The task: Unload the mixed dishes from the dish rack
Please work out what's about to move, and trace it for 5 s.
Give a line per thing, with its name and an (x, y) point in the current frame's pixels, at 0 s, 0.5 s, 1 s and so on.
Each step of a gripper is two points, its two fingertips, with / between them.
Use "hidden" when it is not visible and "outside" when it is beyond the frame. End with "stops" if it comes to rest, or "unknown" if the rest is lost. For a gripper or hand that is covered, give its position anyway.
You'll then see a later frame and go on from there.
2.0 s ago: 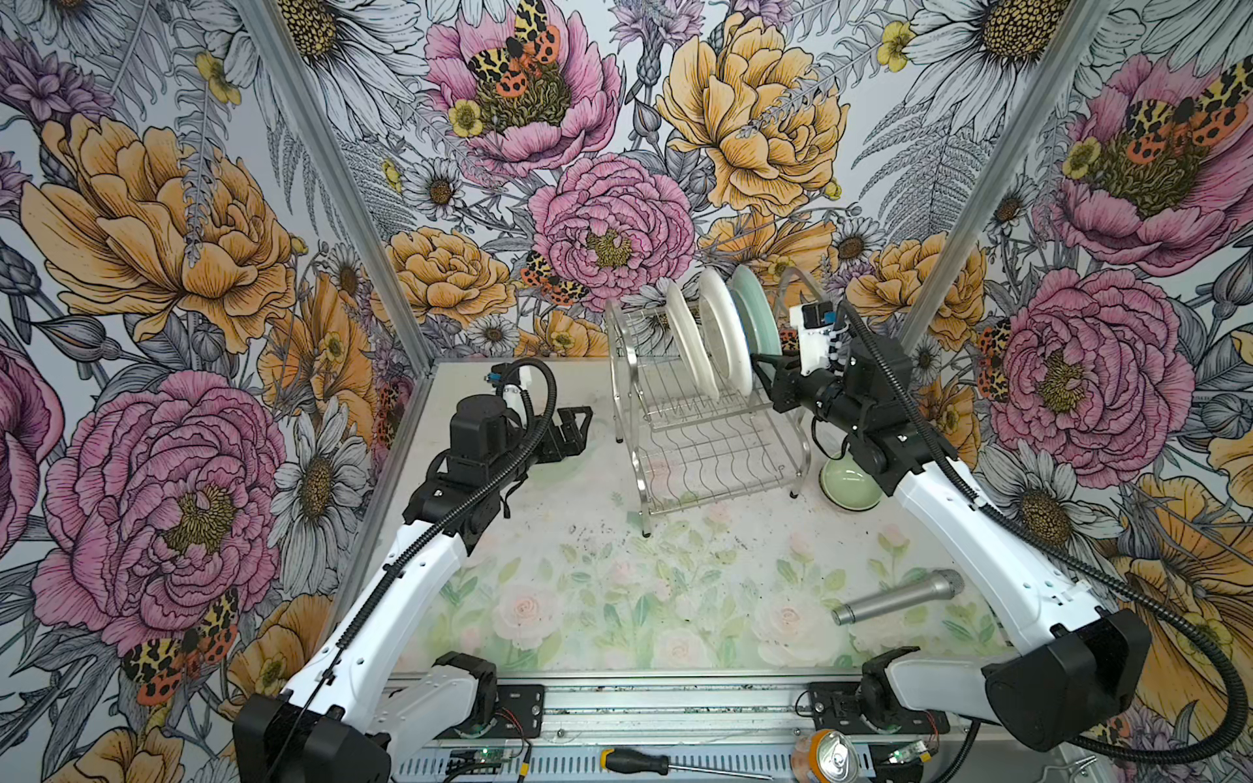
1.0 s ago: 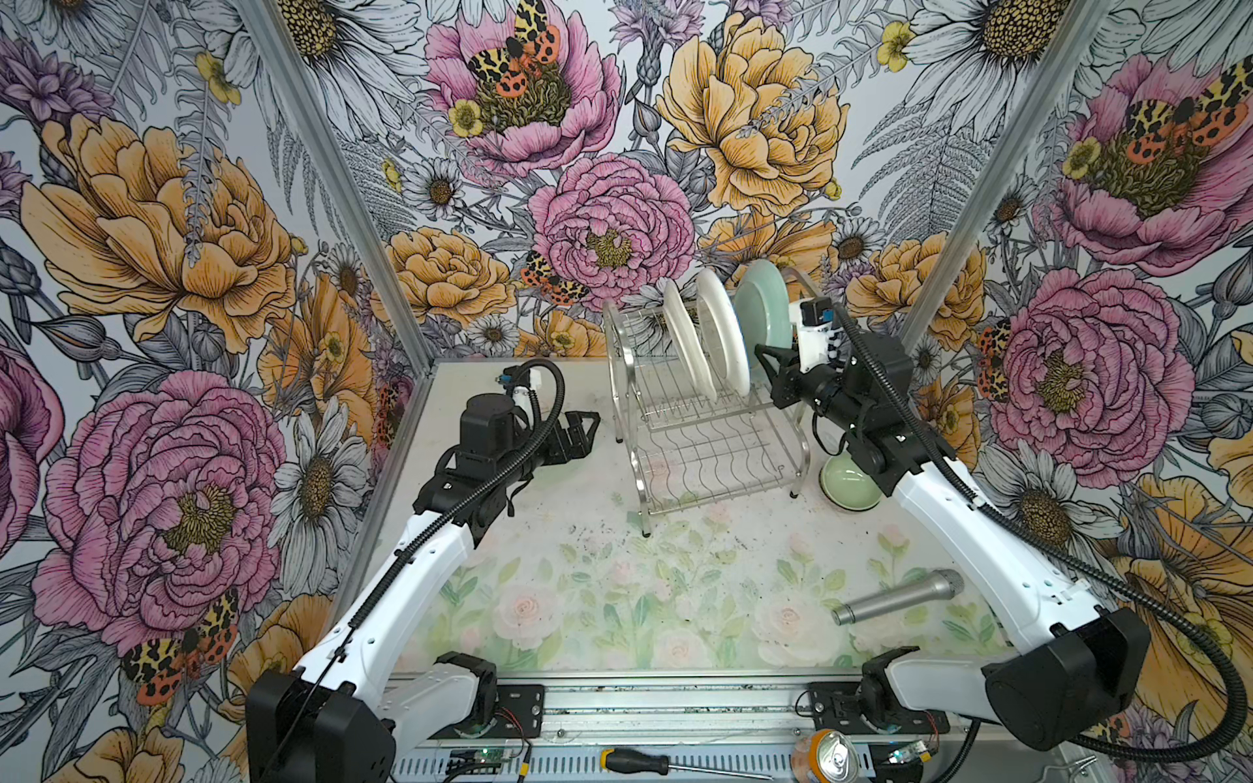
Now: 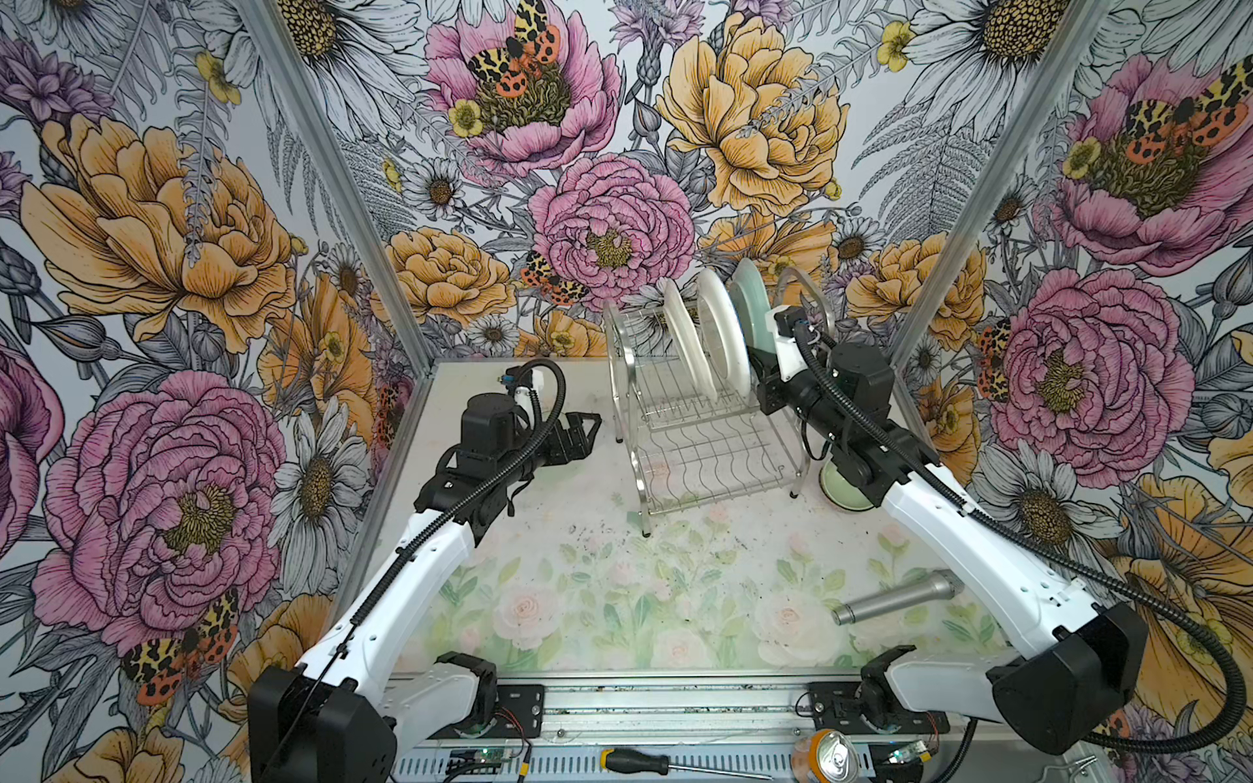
mint green flower plate: (754, 319) (779, 301) (798, 302) (730, 338) (681, 373) (636, 399) (624, 399) (609, 414) (608, 417) (604, 423) (596, 434)
robot's left gripper: (558, 425)/(599, 419) (557, 423)/(599, 417) (555, 417)/(595, 413) (554, 423)/(588, 424) (543, 423)/(574, 428) (538, 423)/(568, 430) (548, 432)/(573, 434) (546, 436)/(569, 433) stops
robot's right gripper: (750, 348)/(757, 344) (766, 332)/(774, 328) (799, 344)/(809, 339) (738, 395)/(747, 386) (684, 428)/(691, 419) (638, 449)/(642, 442) (632, 445)/(635, 439) (619, 454)/(621, 449) (617, 459)/(618, 455) (614, 466)/(615, 462) (605, 473)/(607, 468)

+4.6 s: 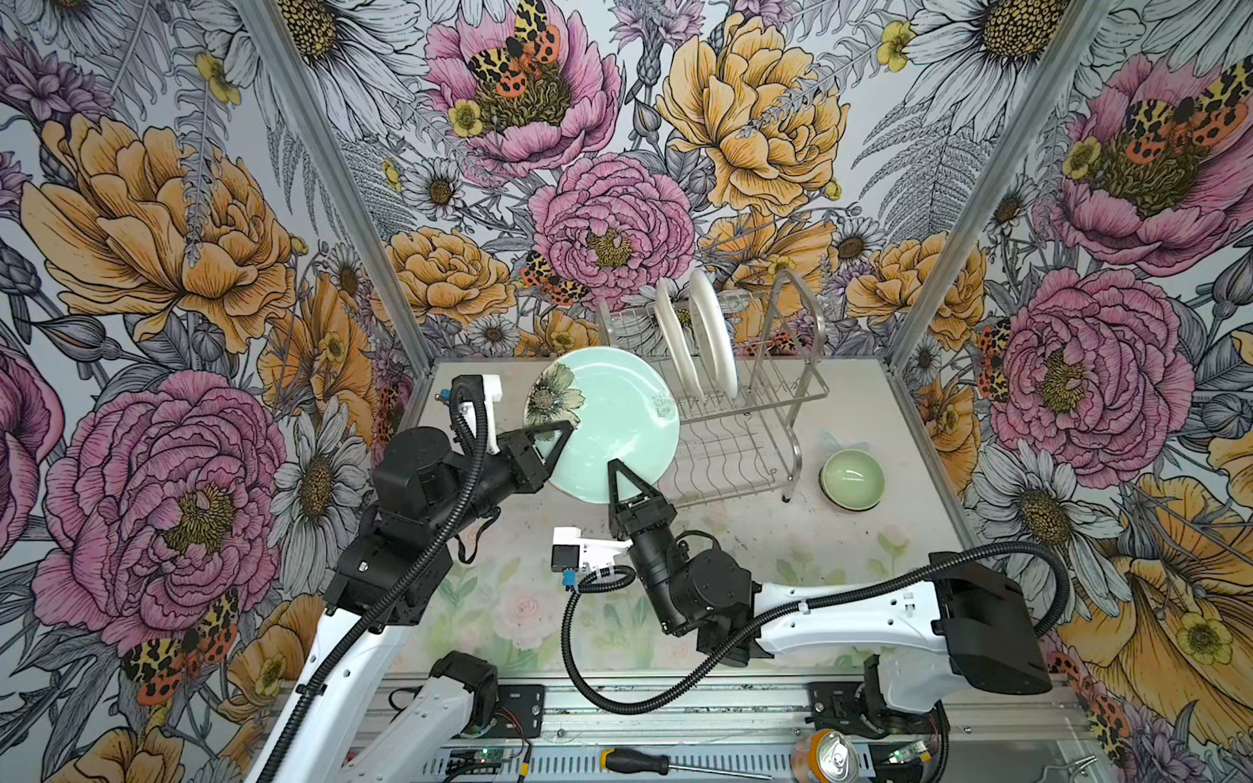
mint green flower plate: (603, 425) (595, 435) (584, 441) (559, 430) (530, 427) (527, 462) (529, 495) (533, 509) (535, 515) (536, 520) (538, 524)
robot's left gripper: (561, 427)/(570, 426) (556, 433)/(560, 431) (542, 438)/(547, 437) (518, 431)/(523, 429) (488, 429)/(493, 425) (489, 467)/(493, 462) (498, 504)/(502, 499) (503, 522)/(508, 517) (506, 523)/(511, 517) (503, 539)/(513, 526) (494, 552)/(515, 525)
robot's right gripper: (613, 467)/(614, 463) (605, 474)/(608, 466) (614, 482)/(625, 464) (653, 467)/(683, 446) (717, 445)/(768, 426) (778, 433)/(836, 421) stops

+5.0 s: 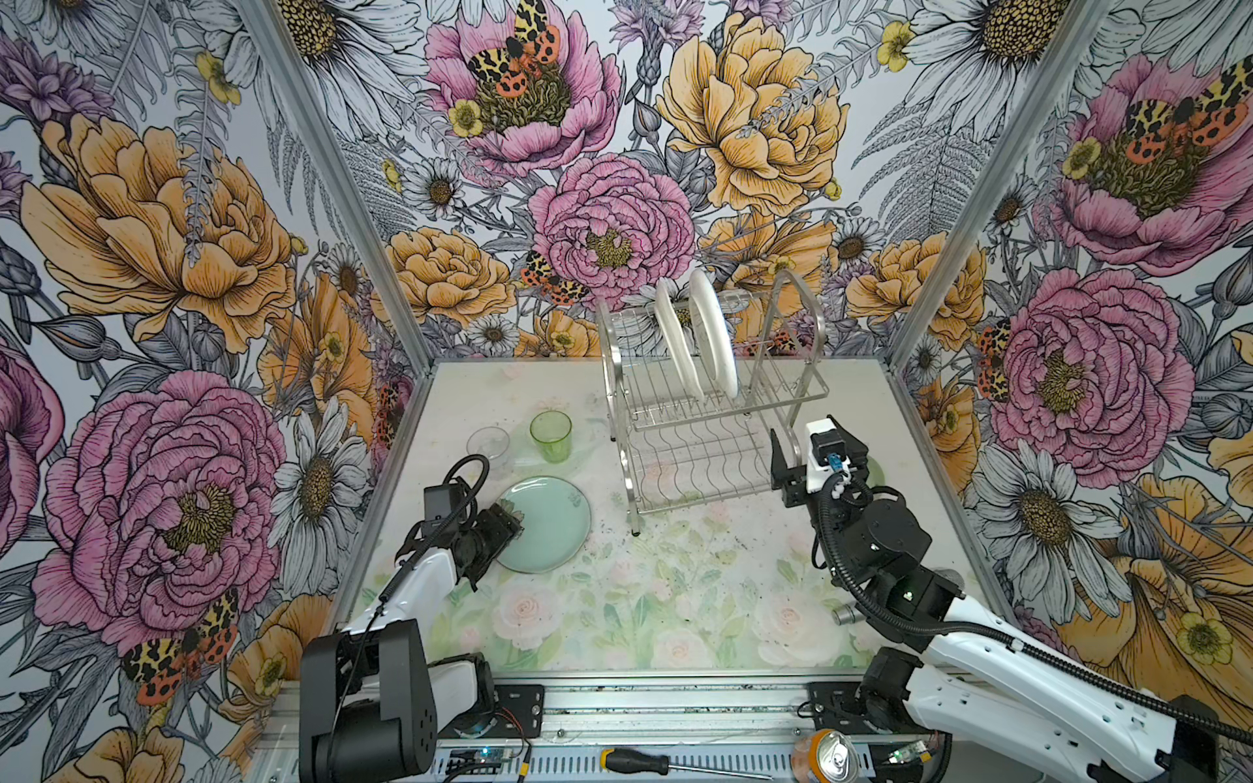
robot's left gripper: (492, 553)/(517, 522) (482, 532)/(513, 495) (488, 498)/(522, 466) (495, 469)/(533, 442) (501, 455)/(539, 432) stops
robot's right gripper: (772, 432)/(826, 419) (749, 429)/(801, 409) (724, 398)/(774, 375) (736, 353)/(780, 339) (723, 357)/(757, 346) (712, 364)/(740, 355) (710, 360)/(733, 352) (713, 356)/(732, 350) stops

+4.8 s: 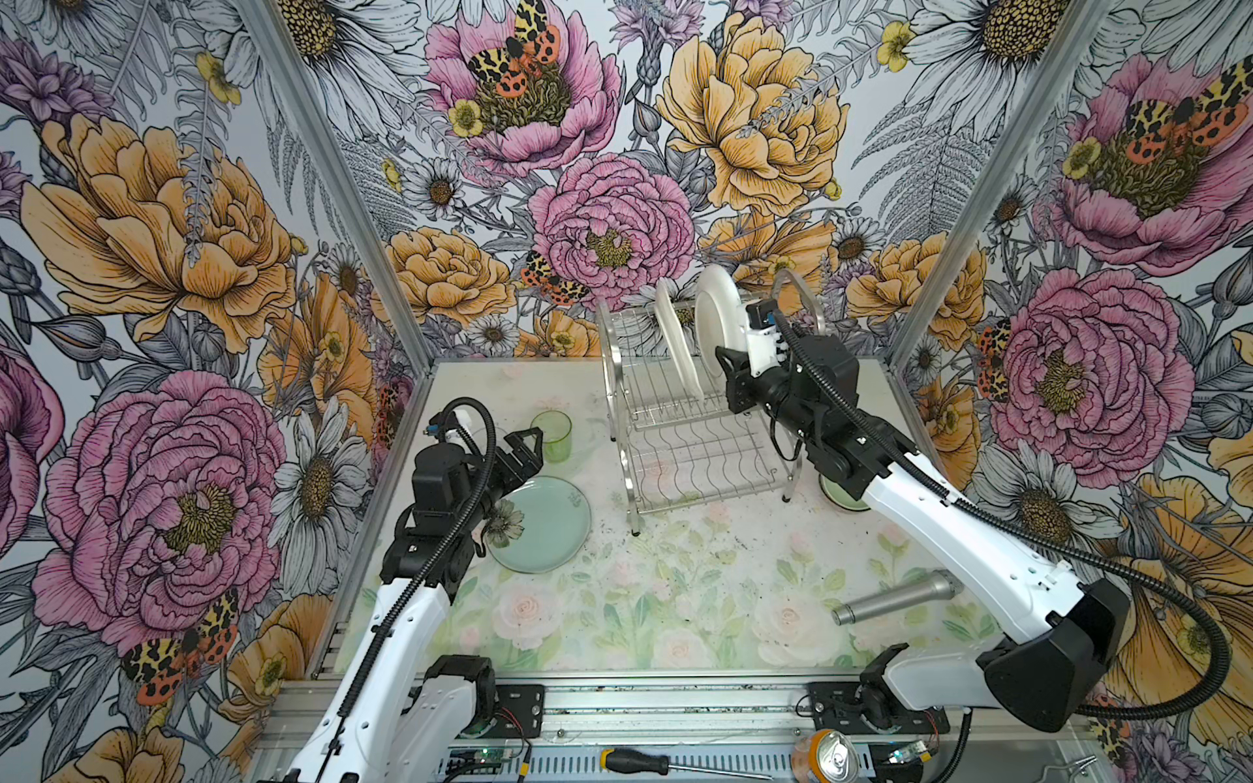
white watermelon-pattern plate: (722, 327) (719, 327) (717, 325) (718, 316) (728, 301) (710, 304) (684, 312) (659, 319) (635, 324) (618, 334) (601, 352)
robot's left gripper: (503, 456)/(539, 432) (499, 461)/(535, 437) (495, 461)/(531, 436) (497, 462)/(533, 438) (498, 462)/(533, 437) (496, 457)/(532, 434) (485, 456)/(520, 436) (480, 457)/(514, 439) (479, 450)/(513, 438) (476, 440)/(511, 439) (480, 433)/(513, 440)
robot's right gripper: (719, 350)/(727, 347) (716, 352)/(724, 348) (714, 350)/(722, 346) (715, 343)/(724, 340) (725, 332)/(733, 327) (720, 339)/(729, 334) (685, 358)/(693, 350) (664, 363)/(671, 355) (643, 370)/(648, 362) (629, 376)/(633, 369) (615, 392)/(618, 386)

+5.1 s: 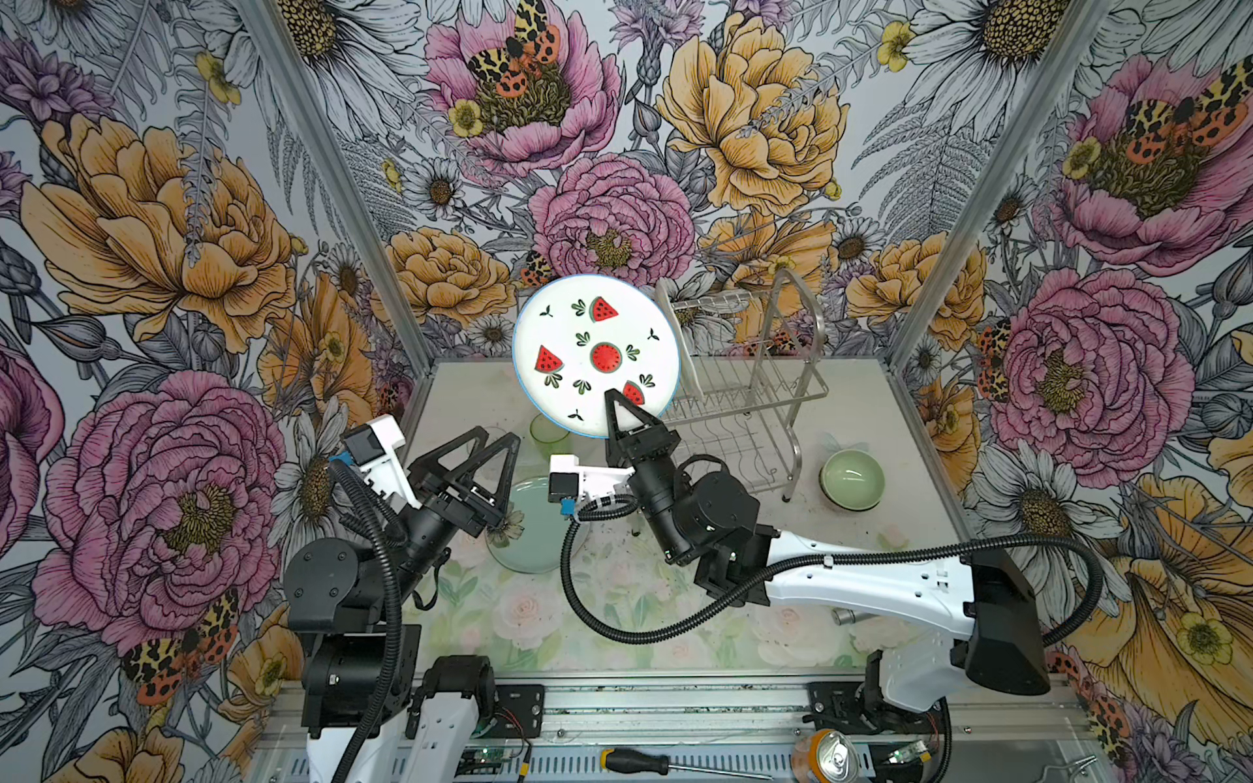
white watermelon-pattern plate: (597, 356) (582, 370) (576, 376) (569, 386) (566, 391) (557, 390) (545, 382) (533, 386) (515, 417) (513, 472) (514, 486)
robot's left gripper: (484, 429)/(515, 435) (502, 407)/(529, 409) (516, 407)/(533, 408) (525, 402)/(536, 401) (531, 402)/(533, 400) (521, 400)/(523, 399) (510, 390)/(512, 389) (496, 393)/(500, 391) (483, 430)/(487, 427) (485, 483)/(489, 478) (487, 497)/(490, 492)
robot's right gripper: (609, 398)/(611, 392) (599, 410)/(600, 406) (593, 412)/(594, 409) (586, 425)/(587, 422) (583, 430)/(583, 428) (592, 429)/(601, 412) (614, 415)/(646, 380) (691, 353)/(761, 320) (726, 350)/(802, 322) (778, 347)/(852, 331) (803, 349)/(873, 342)

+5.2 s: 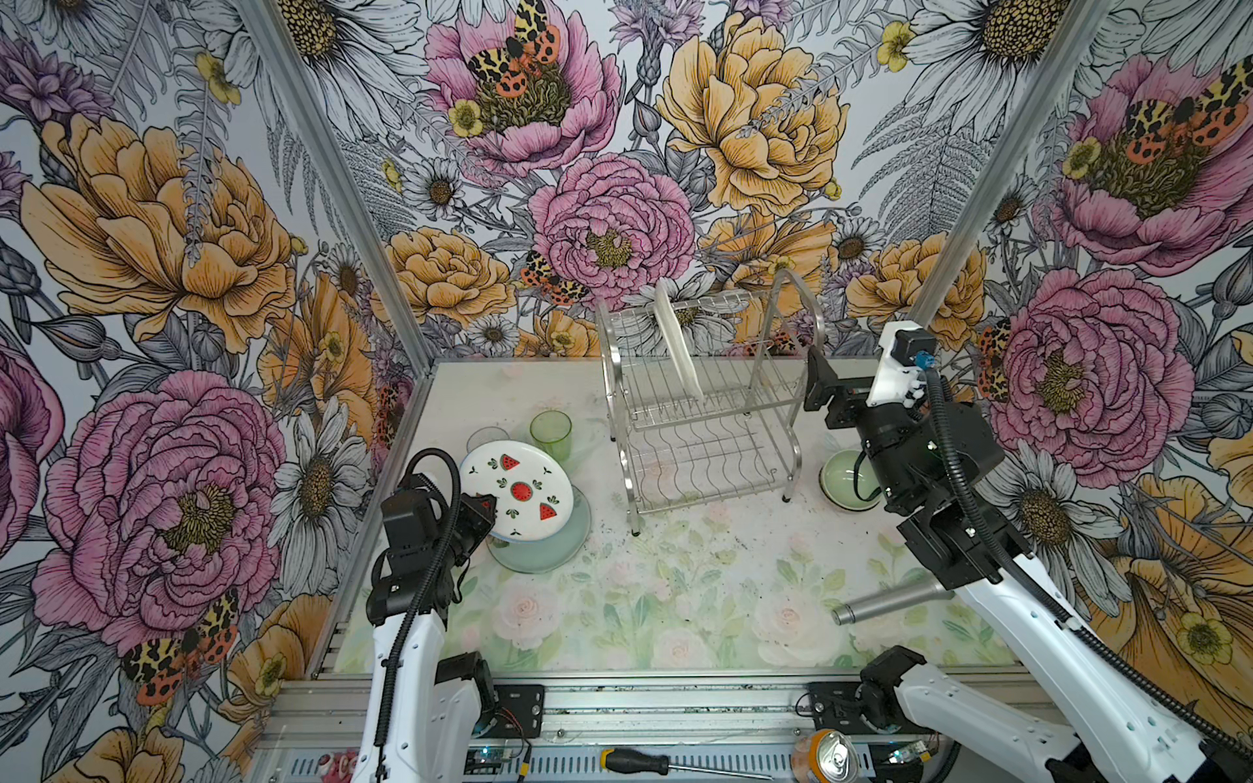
white watermelon-pattern plate: (515, 491) (523, 499) (535, 511) (538, 515) stops
robot's left gripper: (489, 503)/(493, 498) (496, 512)/(500, 506) (508, 521)/(512, 516) (511, 525)/(518, 516) (499, 544)/(526, 512) (486, 540)/(522, 505) (483, 542)/(521, 507) (489, 513)/(530, 482) (487, 481)/(527, 451) (502, 470)/(538, 443) (504, 466)/(540, 440)
robot's right gripper: (810, 350)/(881, 345) (811, 355)/(882, 351) (815, 355)/(887, 352) (819, 354)/(891, 351) (819, 354)/(891, 351) (818, 356)/(890, 354) (815, 357)/(887, 353) (781, 368)/(847, 351) (725, 393)/(770, 366) (683, 392)/(723, 363) (667, 382)/(705, 358)

